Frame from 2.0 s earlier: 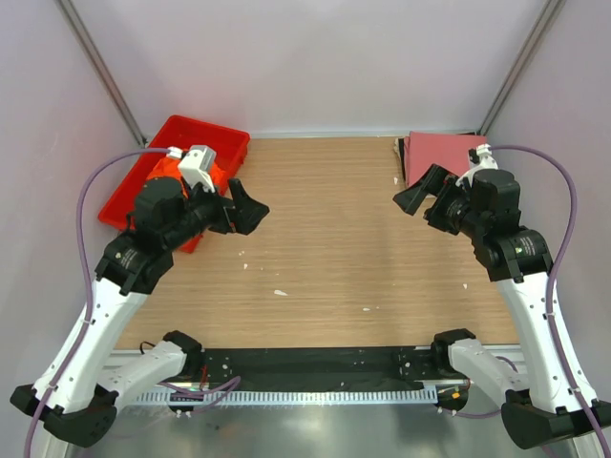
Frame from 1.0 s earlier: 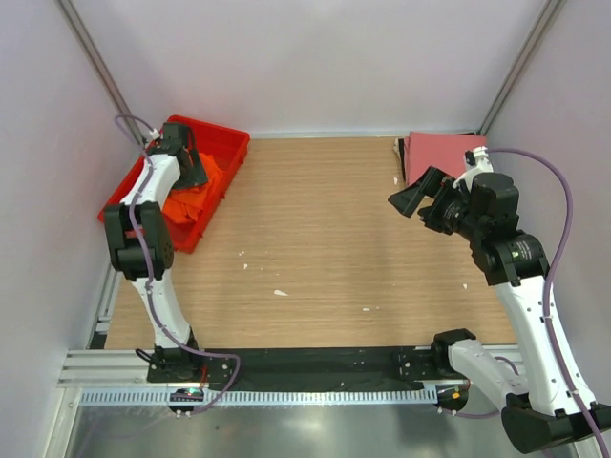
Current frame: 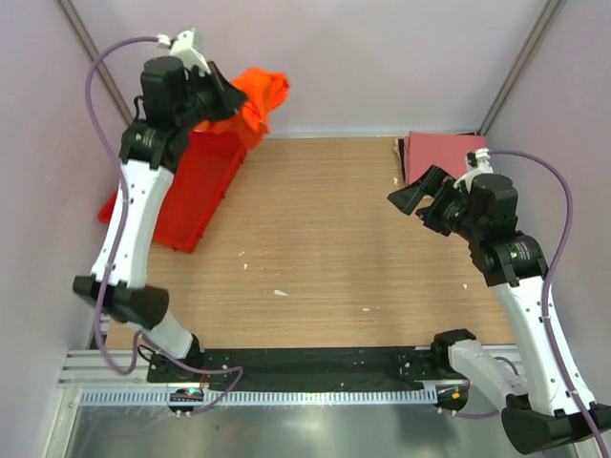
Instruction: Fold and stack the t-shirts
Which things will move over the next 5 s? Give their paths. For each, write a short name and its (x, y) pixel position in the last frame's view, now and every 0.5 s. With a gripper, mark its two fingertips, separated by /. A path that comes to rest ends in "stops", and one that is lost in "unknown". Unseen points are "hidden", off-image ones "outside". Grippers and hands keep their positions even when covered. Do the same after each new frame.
orange t-shirt: (243, 107) (349, 237) (350, 239) (350, 239) (350, 238) (350, 238) (354, 238) (356, 238) (355, 239) (354, 239) (349, 232)
robot's left gripper: (245, 96)/(245, 96) (282, 248)/(296, 247) (288, 255)/(304, 254) (283, 275)/(297, 274) (294, 277)/(294, 277) (293, 276)/(293, 276) (274, 219)/(275, 219) (284, 251)/(300, 250) (290, 253)/(304, 255) (295, 246)/(304, 249) (296, 215)/(296, 215)
robot's right gripper: (391, 195)/(416, 210) (391, 215)/(418, 232) (375, 250)/(392, 260) (348, 267)/(364, 271) (318, 263)/(333, 264) (334, 261)/(334, 261) (413, 214)/(413, 214) (414, 233)/(414, 233) (409, 233)/(409, 233) (405, 233)/(405, 233) (408, 210)/(408, 210)

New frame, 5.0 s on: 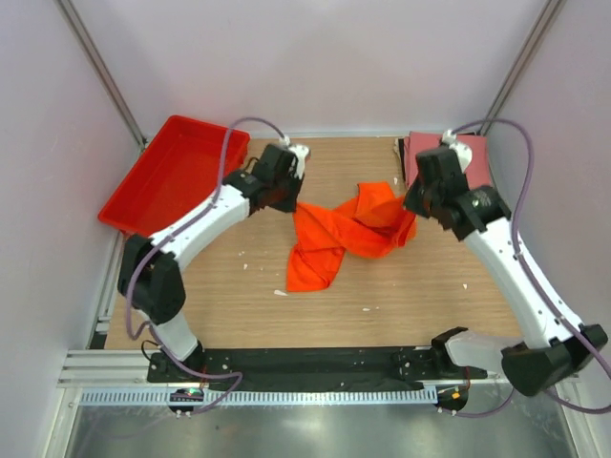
orange t-shirt: (348, 232) (328, 173) (353, 219) (343, 217) (333, 214) (328, 221) (330, 234) (332, 247) (335, 240) (339, 146) (342, 120)
robot's left gripper: (295, 205)/(295, 205) (206, 132)/(206, 132) (222, 169)/(222, 169) (216, 98)/(216, 98) (198, 160)/(198, 160) (236, 262)/(236, 262) (244, 285)/(244, 285) (243, 299)/(243, 299) (236, 262)/(236, 262) (210, 67)/(210, 67) (216, 101)/(216, 101)
robot's right gripper: (410, 200)/(410, 200) (464, 134)/(464, 134) (466, 152)/(466, 152) (429, 73)/(429, 73) (459, 140)/(459, 140) (430, 274)/(430, 274) (452, 268)/(452, 268) (431, 260)/(431, 260) (437, 211)/(437, 211) (456, 30)/(456, 30) (482, 62)/(482, 62)

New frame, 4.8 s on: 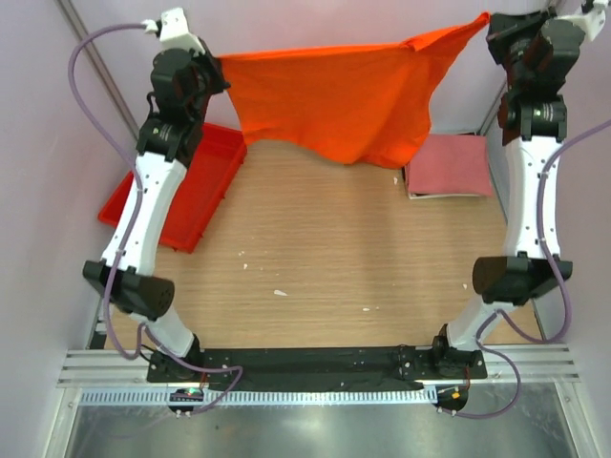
orange t-shirt: (344, 98) (337, 164) (327, 228) (341, 184) (339, 197) (337, 210) (340, 230) (340, 238) (338, 237) stops
robot's left gripper: (218, 60)/(218, 60) (202, 152)/(202, 152) (187, 151)/(187, 151) (216, 74)/(216, 74) (190, 106)/(190, 106) (234, 232)/(234, 232) (257, 293)/(257, 293) (257, 301)/(257, 301) (248, 297)/(248, 297) (250, 287)/(250, 287) (247, 285)/(247, 285)
robot's right gripper: (492, 17)/(492, 17) (482, 138)/(482, 138) (495, 145)/(495, 145) (472, 57)/(472, 57) (508, 64)/(508, 64) (453, 233)/(453, 233) (460, 257)/(460, 257) (456, 247)/(456, 247) (445, 231)/(445, 231) (426, 205)/(426, 205) (411, 200)/(411, 200)

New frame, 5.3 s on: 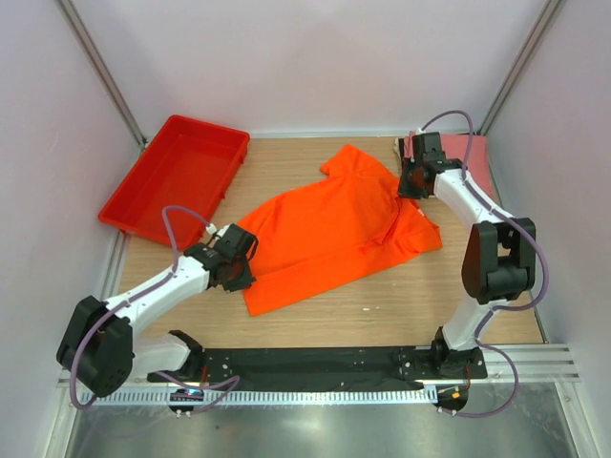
orange t-shirt: (335, 234) (334, 234) (333, 232) (333, 231) (333, 231) (329, 231) (323, 232) (325, 233) (331, 235) (335, 237) (338, 238)
robot's left gripper: (247, 285)/(247, 285) (246, 286)/(246, 286) (241, 285)/(241, 285) (235, 282)/(247, 279) (255, 277)/(271, 274) (250, 288)/(266, 284) (242, 283)/(259, 279) (241, 290)/(259, 285) (235, 290)/(253, 287) (237, 293)/(257, 289) (260, 281)/(281, 278)
robot's right gripper: (401, 195)/(401, 195) (394, 192)/(394, 192) (398, 192)/(398, 192) (390, 184)/(395, 185) (412, 207)/(424, 213) (430, 234)/(440, 243) (423, 248)/(430, 257) (428, 245)/(429, 248) (446, 251)/(446, 251) (449, 256)/(450, 257) (435, 231)/(439, 235)

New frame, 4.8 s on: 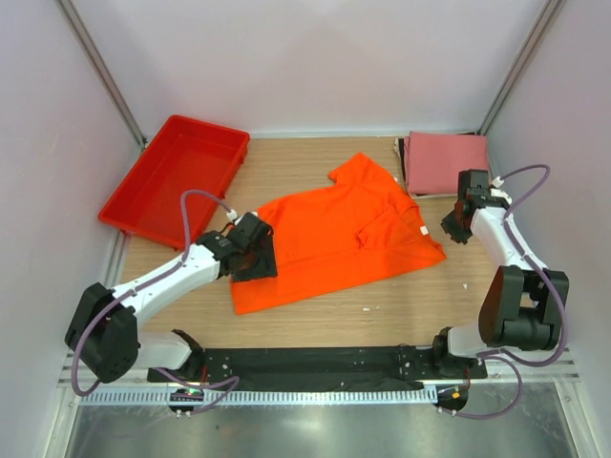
orange t-shirt: (336, 238) (340, 239) (347, 246) (347, 246) (347, 246) (347, 246) (347, 246) (344, 246) (340, 244) (334, 241) (329, 237)
robot's left gripper: (252, 278)/(274, 274) (253, 287)/(274, 285) (243, 297)/(266, 296) (236, 256)/(261, 252) (236, 230)/(251, 228) (242, 223)/(254, 225) (239, 225)/(250, 230) (239, 223)/(239, 223) (237, 209)/(237, 209) (234, 203)/(234, 203) (233, 198)/(233, 198)
robot's right gripper: (448, 234)/(452, 238) (430, 256)/(432, 258) (450, 274)/(453, 277) (410, 220)/(421, 226) (395, 216)/(404, 220) (393, 211)/(403, 214) (392, 212)/(401, 215) (392, 210)/(403, 213) (385, 187)/(398, 190) (376, 162)/(389, 164) (372, 161)/(383, 162)

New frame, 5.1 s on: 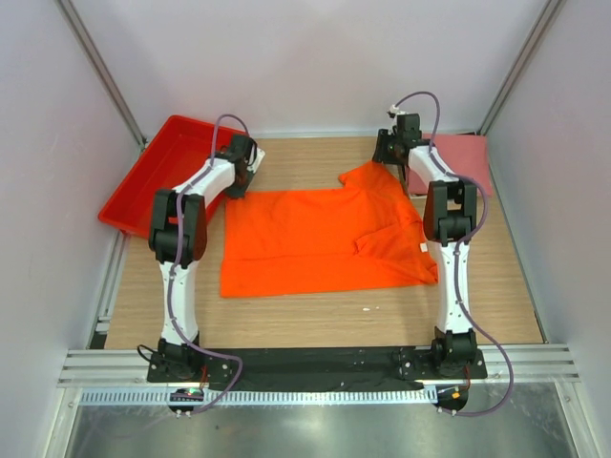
orange t-shirt: (328, 237) (327, 236) (327, 234) (328, 234) (328, 236) (328, 241) (328, 247) (328, 250) (327, 252) stops
robot's left gripper: (232, 197)/(232, 197) (233, 195)/(233, 195) (234, 194)/(234, 194) (233, 191)/(233, 191) (228, 200)/(228, 200) (231, 218)/(231, 218) (229, 228)/(229, 228) (225, 236)/(225, 236) (228, 242)/(228, 242) (221, 249)/(227, 255) (225, 231)/(233, 236)
robot's right gripper: (372, 160)/(382, 161) (374, 158)/(375, 158) (376, 157)/(376, 157) (387, 135)/(387, 135) (393, 159)/(393, 159) (404, 179)/(404, 179) (413, 205)/(413, 205) (417, 227)/(417, 227) (419, 231)/(419, 231) (415, 252)/(416, 253) (410, 238)/(417, 243)

